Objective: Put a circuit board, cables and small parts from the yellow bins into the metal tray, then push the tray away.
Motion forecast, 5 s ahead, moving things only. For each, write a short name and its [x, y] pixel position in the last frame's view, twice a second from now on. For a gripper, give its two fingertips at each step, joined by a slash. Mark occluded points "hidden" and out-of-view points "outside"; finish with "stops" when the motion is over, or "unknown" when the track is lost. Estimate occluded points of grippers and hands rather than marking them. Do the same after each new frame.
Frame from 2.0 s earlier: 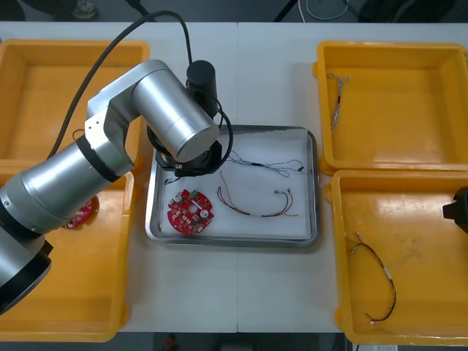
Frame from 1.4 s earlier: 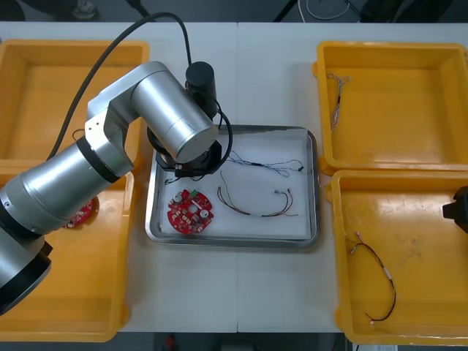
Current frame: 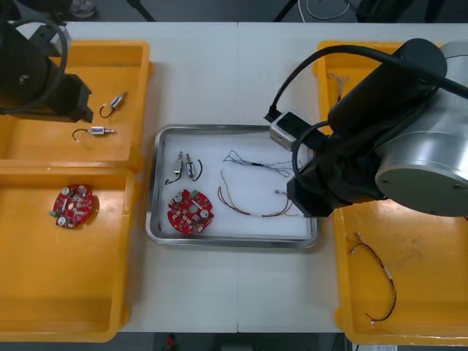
metal tray: [233, 186] [233, 186] [233, 186] [233, 186] [234, 185] [234, 176] [230, 156] [226, 137] [226, 117] [228, 97] [231, 80]
round red circuit board: [190, 212] [190, 212] [190, 212] [190, 212] [191, 209] [191, 198] [187, 179] [182, 160] [184, 139] [189, 118] [193, 102]
thin black and white cable: [264, 165] [264, 165] hidden [264, 165] [267, 165] [269, 158] [262, 139] [256, 120] [254, 100] [256, 79] [258, 64]
red, black and yellow cable: [256, 200] [256, 200] hidden [256, 200] [257, 199] [257, 191] [252, 171] [246, 151] [246, 130] [249, 109] [252, 92]
small silver solenoid with wire: [176, 167] [176, 167] [176, 167] [176, 167] [179, 165] [182, 155] [177, 138] [172, 121] [172, 102] [177, 82] [181, 67]
small silver solenoid with wire: [192, 168] [192, 168] [192, 168] [192, 168] [195, 166] [197, 155] [195, 138] [192, 121] [193, 102] [197, 83] [200, 68]
robot's left gripper: [91, 119]/[64, 117] [45, 146]/[18, 140] [22, 173]/outside [16, 187]/outside stops
robot's right gripper: [293, 199]/[312, 180] [270, 226]/[280, 200] [225, 248]/[232, 223] [226, 252]/[233, 227] [224, 256]/[229, 233] [224, 241]/[225, 233] [218, 220]/[218, 213] [217, 192]/[218, 186] [217, 170]/[217, 164] [222, 144]/[222, 138] [227, 127]/[227, 122]

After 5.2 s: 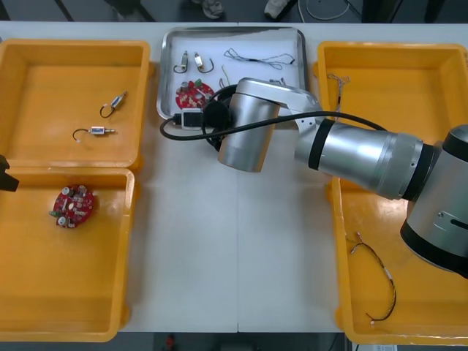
metal tray: [233, 75] [235, 69] stops
round red circuit board: [195, 97] [198, 92] stops
small silver solenoid with wire: [182, 62] [185, 57] stops
small silver solenoid with wire: [202, 63] [205, 58] [207, 55] hidden [207, 55] stops
robot's right gripper: [228, 122]/[228, 116] [233, 112]/[233, 106] [235, 130]/[240, 109] [235, 134]/[243, 110] [270, 162]/[288, 146] [325, 173]/[346, 162] [387, 183]/[409, 174] [417, 192]/[441, 185] [414, 193]/[439, 188] [427, 188]/[454, 186] [436, 191]/[465, 191]

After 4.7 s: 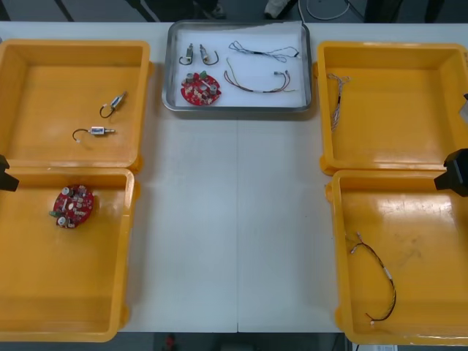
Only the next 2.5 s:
robot's right gripper: [436, 187]/[464, 184] [435, 197]/[465, 197] [436, 203]/[466, 203] stops

